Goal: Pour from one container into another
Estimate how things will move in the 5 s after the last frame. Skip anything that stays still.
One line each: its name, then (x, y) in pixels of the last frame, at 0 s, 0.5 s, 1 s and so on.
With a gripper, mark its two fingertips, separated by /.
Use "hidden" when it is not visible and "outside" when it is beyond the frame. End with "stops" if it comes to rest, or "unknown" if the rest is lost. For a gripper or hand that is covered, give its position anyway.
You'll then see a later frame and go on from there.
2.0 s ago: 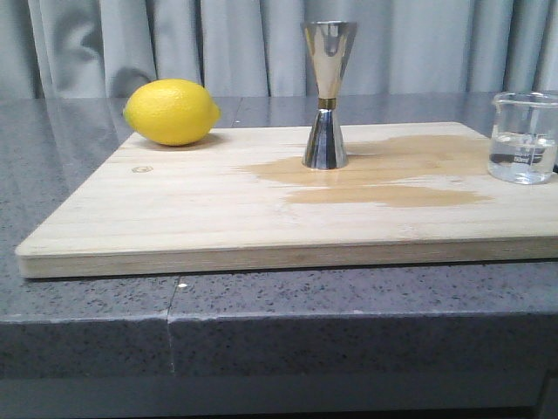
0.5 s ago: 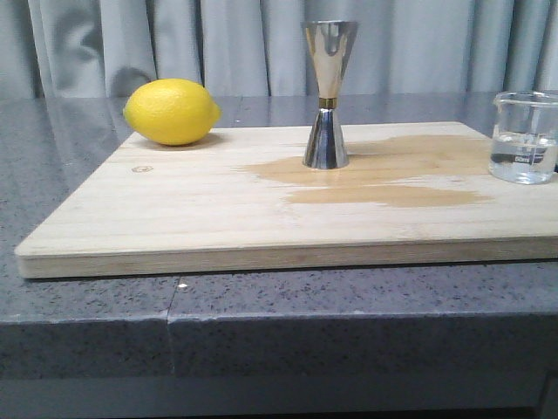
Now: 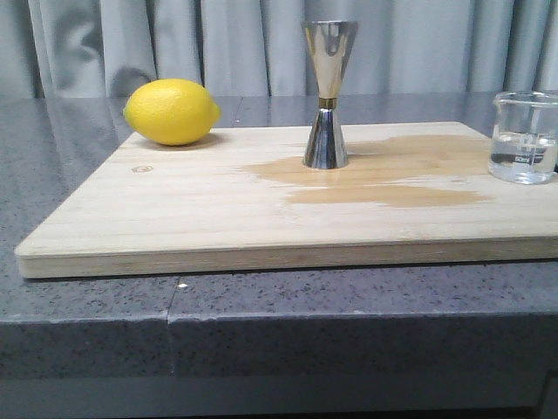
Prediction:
steel double-cone jigger: (328, 94) (328, 94) (328, 94) (328, 94) (328, 94) (328, 94) (328, 94) (329, 93) (331, 91) (331, 84) (323, 57)
robot's left gripper: outside outside outside outside outside outside (262, 35)/(288, 38) (325, 74)/(354, 74) (344, 72)/(365, 71) (364, 47)/(380, 44) outside

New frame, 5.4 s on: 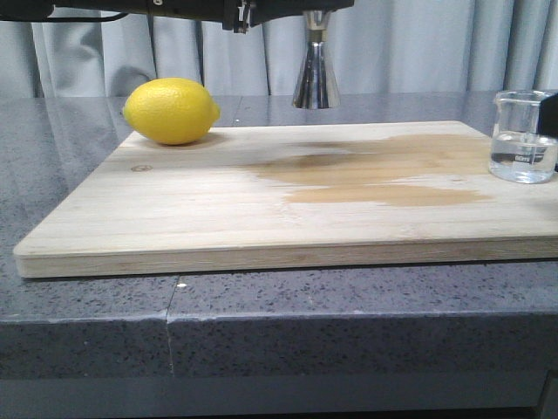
robot's right gripper: (556, 115)/outside (487, 135)/outside (469, 138)/(524, 134) (472, 140)/(516, 137) (433, 5)/(475, 2) outside outside outside outside outside outside

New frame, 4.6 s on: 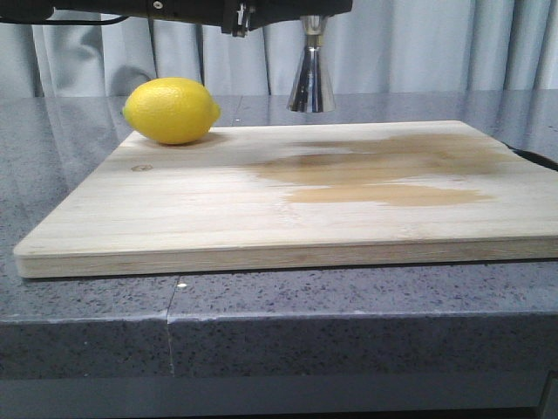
small clear glass beaker: hidden hidden hidden hidden hidden hidden (536, 24) (535, 84) (529, 126) (519, 141) (519, 141)
robot's right gripper: outside outside outside outside outside outside outside (514, 85)/outside (485, 143)/(530, 136) (479, 142)/(526, 136) (487, 87)/(551, 82)

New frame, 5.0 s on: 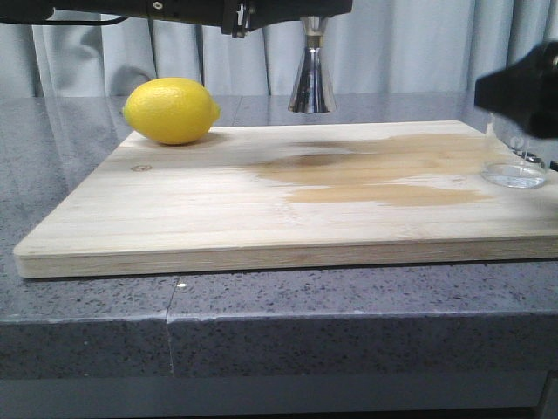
steel double-cone jigger: (314, 40) (314, 41) (314, 43) (318, 75) (320, 94) stops
robot's left gripper: outside outside (341, 1)/outside (345, 41)/(358, 38) (346, 75)/(357, 75) (339, 85)/(355, 87) (234, 12)/(250, 13) outside outside stops
robot's right gripper: (485, 94)/(549, 88) outside outside outside outside outside outside outside stops

